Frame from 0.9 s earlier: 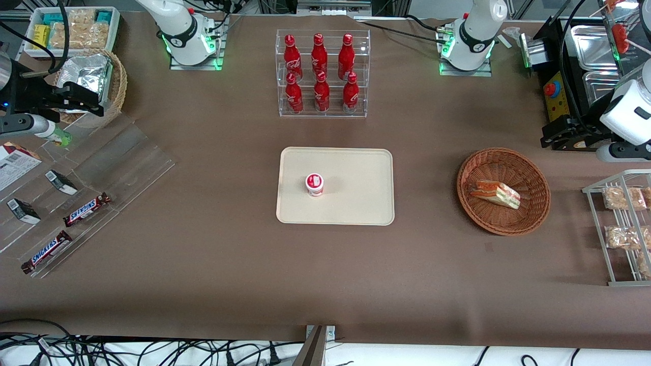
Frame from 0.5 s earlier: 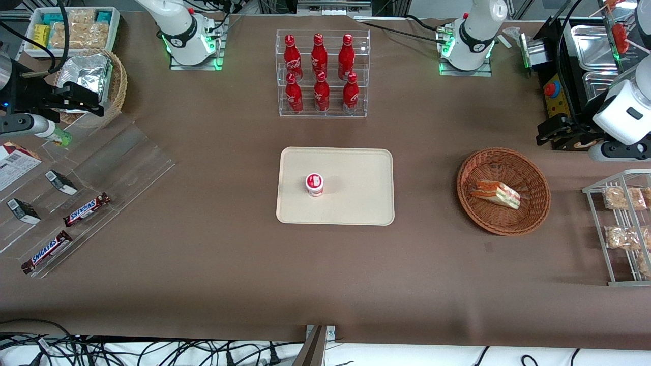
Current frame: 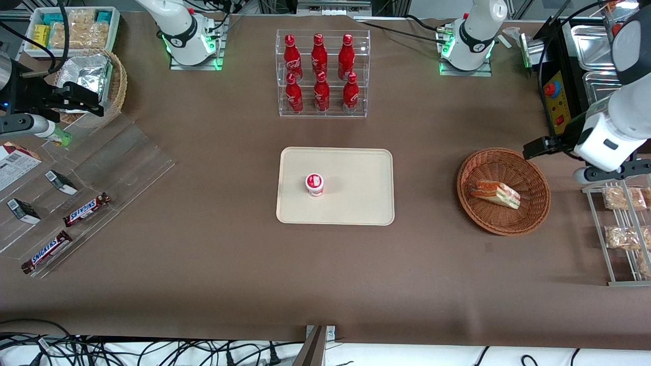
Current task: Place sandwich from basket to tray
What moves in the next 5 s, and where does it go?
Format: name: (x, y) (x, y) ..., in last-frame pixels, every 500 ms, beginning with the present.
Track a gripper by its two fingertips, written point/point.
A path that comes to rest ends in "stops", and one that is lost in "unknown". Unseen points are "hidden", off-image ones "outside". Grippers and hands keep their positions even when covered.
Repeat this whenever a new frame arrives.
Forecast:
wrapped triangular sandwich: (496, 193) (496, 193) (496, 193) (496, 193) (496, 193) (496, 193) (500, 192) (505, 190) (503, 188) (471, 182) (429, 174)
gripper: (526, 156)/(563, 150) (515, 182)/(542, 163) (508, 199)/(523, 173) (500, 203)/(512, 177) (494, 205)/(504, 181) (489, 205)/(499, 181) (493, 200)/(498, 188) (498, 195)/(500, 189) (510, 190)/(513, 184) (488, 184)/(493, 181) (423, 165)/(430, 164)

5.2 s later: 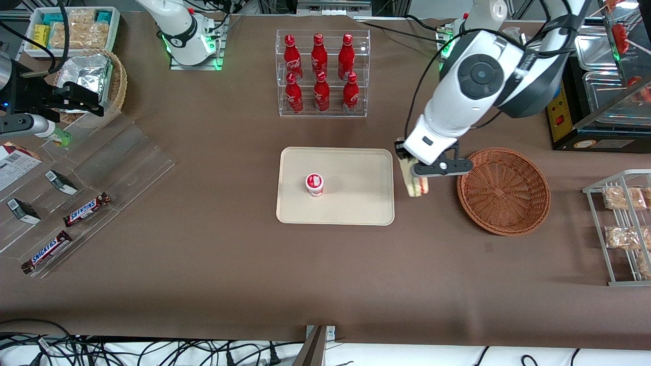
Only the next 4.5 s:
wrapped triangular sandwich: (412, 171) (377, 173) (368, 182) (365, 186) stops
gripper: (407, 160)/(414, 160) (371, 162)/(377, 162) (366, 172)/(372, 173) (360, 179)/(366, 179) (359, 182)/(374, 182) (383, 193)/(414, 183) (435, 192)/(466, 174) (457, 184)/(488, 167) (510, 171)/(544, 159) (542, 152)/(584, 154)

